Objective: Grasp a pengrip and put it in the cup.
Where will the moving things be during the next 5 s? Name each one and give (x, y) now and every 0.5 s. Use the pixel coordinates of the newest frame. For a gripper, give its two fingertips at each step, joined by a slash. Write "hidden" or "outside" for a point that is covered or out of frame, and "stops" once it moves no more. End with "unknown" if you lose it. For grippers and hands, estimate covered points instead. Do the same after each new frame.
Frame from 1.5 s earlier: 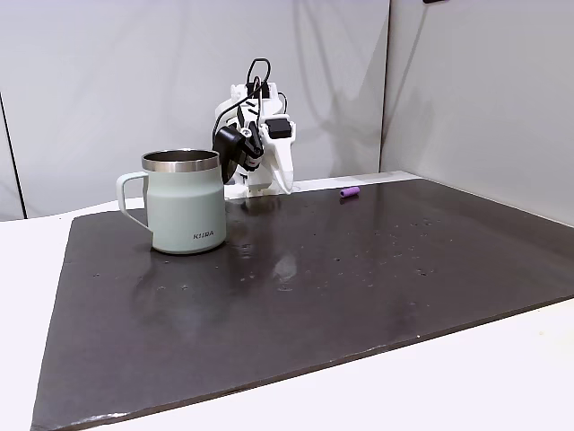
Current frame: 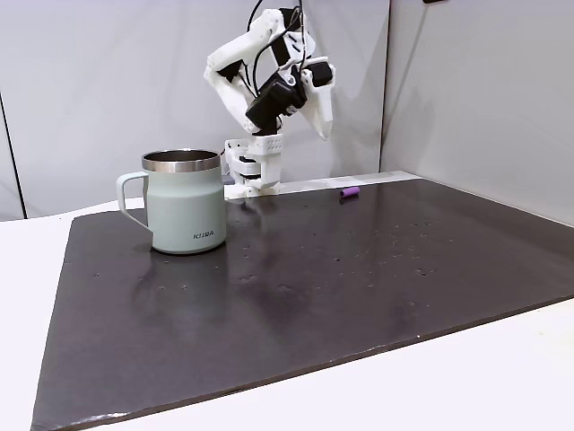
purple pen grip: (350, 191) (350, 191) (350, 191) (350, 191) (350, 191) (348, 191) (344, 187) (340, 164) (292, 139) (225, 119) (181, 108)
white robot gripper: (322, 137)/(326, 140) (338, 149)/(357, 152) (345, 166)/(367, 170) (342, 181)/(364, 186) (341, 189)/(361, 195) (342, 189)/(357, 195) (340, 185)/(347, 189) (336, 163)/(343, 166) (289, 138)/(294, 142) (225, 118)/(225, 122) (182, 106)/(179, 110)

